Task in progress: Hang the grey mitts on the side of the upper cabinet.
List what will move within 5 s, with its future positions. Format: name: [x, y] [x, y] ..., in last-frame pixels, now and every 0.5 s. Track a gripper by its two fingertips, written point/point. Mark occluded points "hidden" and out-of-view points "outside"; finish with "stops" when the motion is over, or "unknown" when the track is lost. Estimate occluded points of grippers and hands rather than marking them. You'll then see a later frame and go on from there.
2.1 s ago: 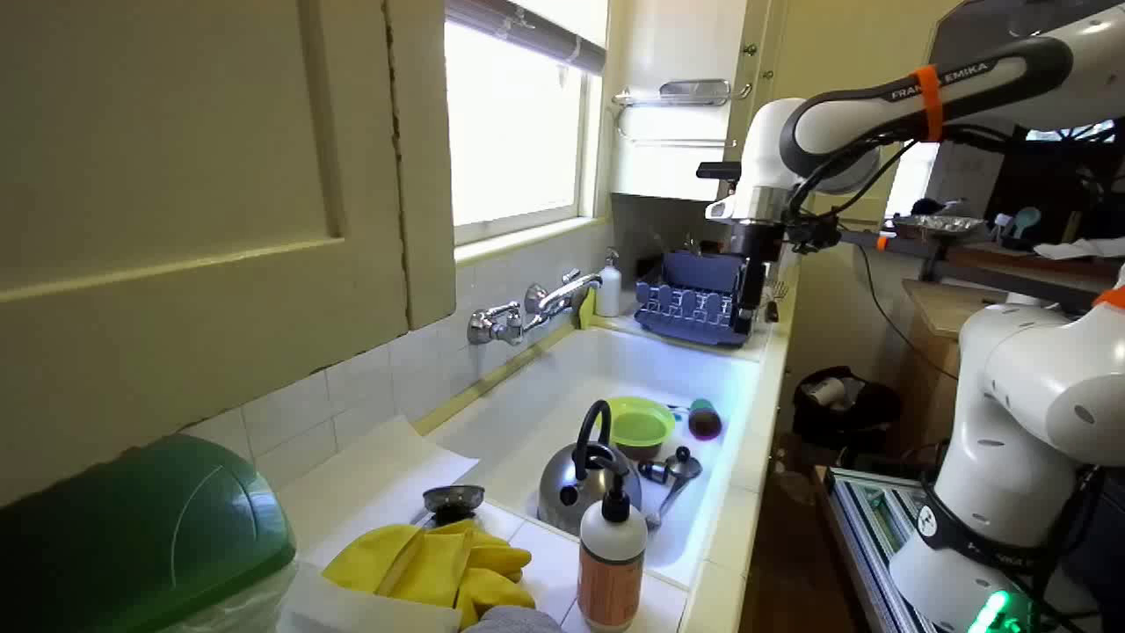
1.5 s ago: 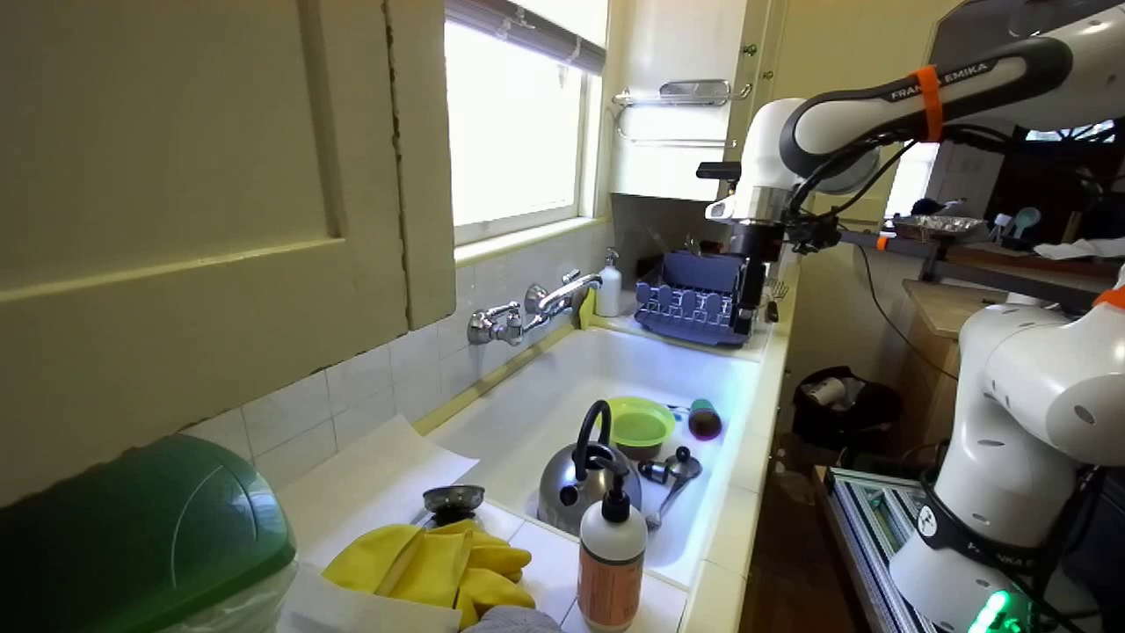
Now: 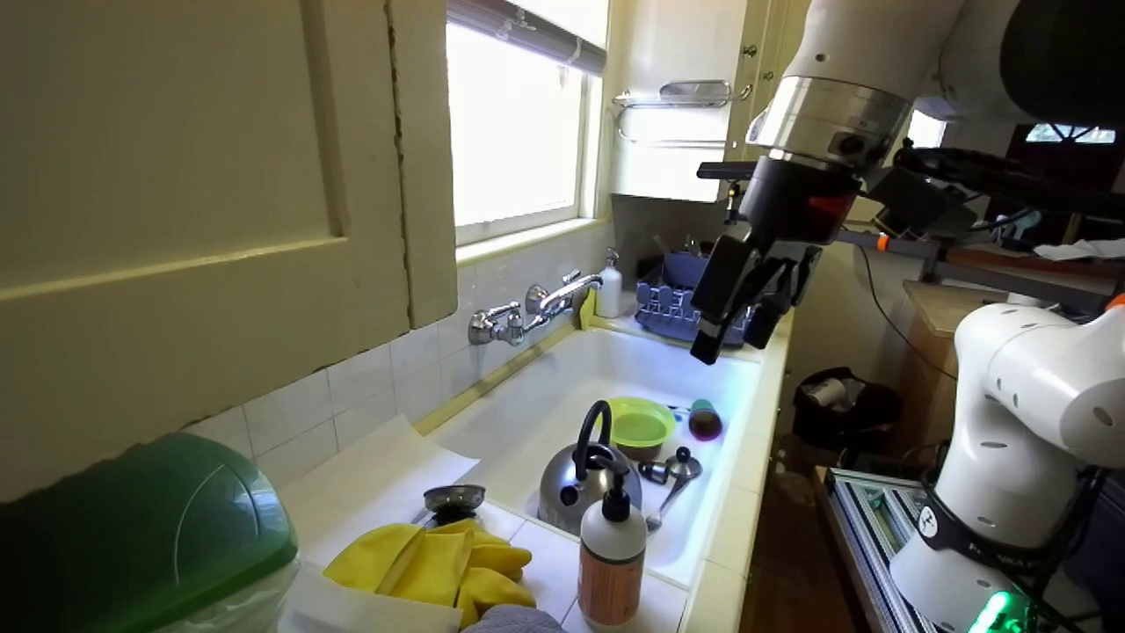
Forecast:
gripper: [748, 344]/[702, 360] [739, 351]/[690, 367] [732, 382]/[682, 407] [667, 468]/[598, 521] [611, 552]/outside [605, 553]/outside outside outside outside outside outside

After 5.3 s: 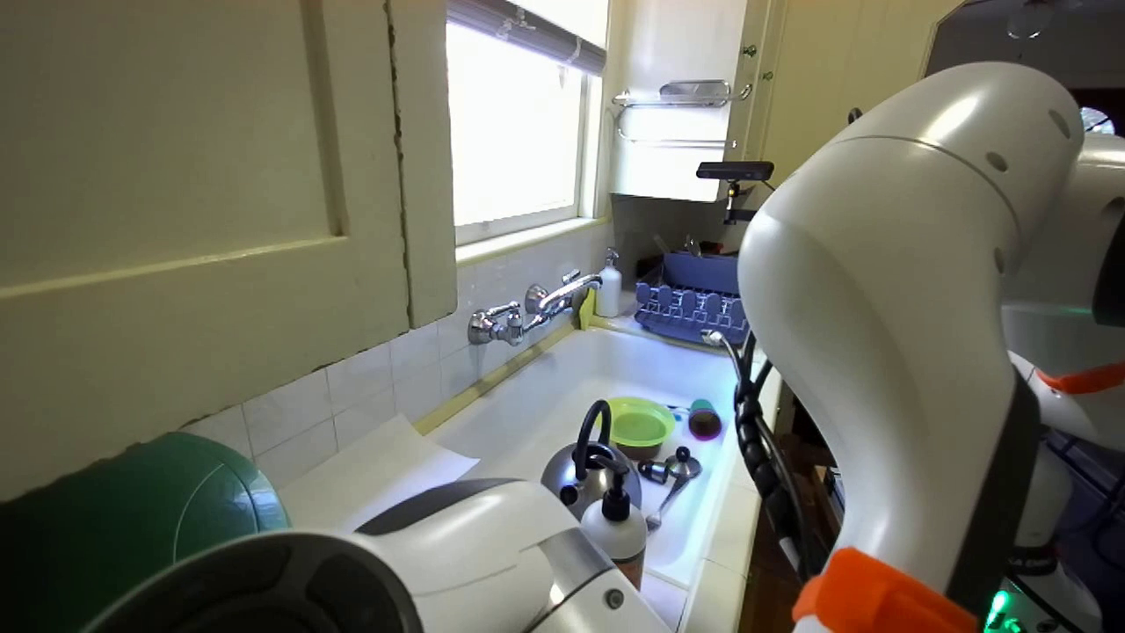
grey quilted oven mitt: hidden hidden hidden [393, 596] [527, 543] [659, 409] [753, 277] [765, 225] [740, 170] [717, 86] [681, 77]
gripper: outside outside outside [511, 605]/[496, 613] [576, 456]/[563, 457] [676, 222]/[667, 211] [782, 74]/[779, 62] [791, 54]/[788, 41] [770, 8]/outside outside outside

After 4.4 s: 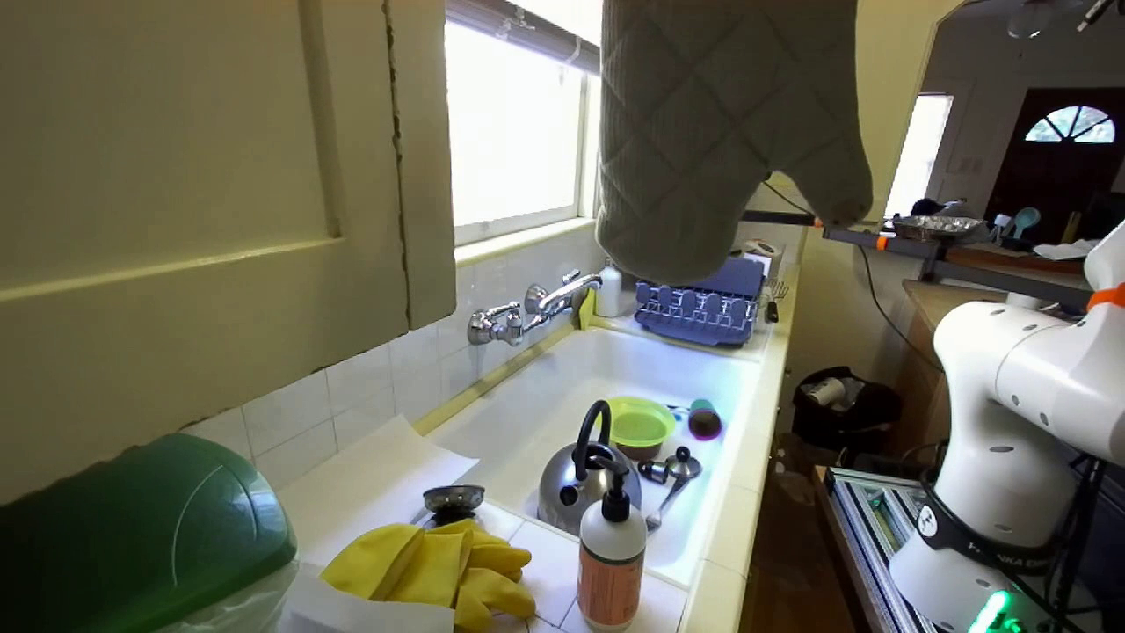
grey quilted oven mitt: [724, 88] [688, 79] [631, 66] [565, 53] [538, 48] [530, 45] [518, 39] [496, 27] [488, 16] stops

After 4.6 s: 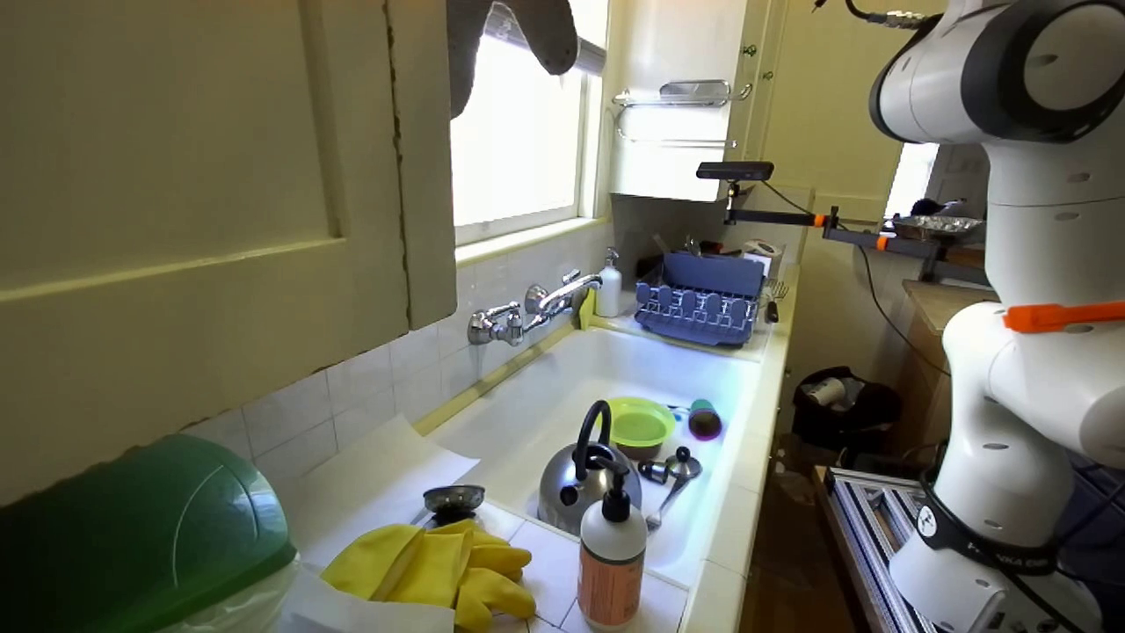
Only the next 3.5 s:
grey quilted oven mitt: [487, 18] [489, 16] [491, 15] [493, 15] [494, 23] [485, 31] [465, 33] [446, 35]

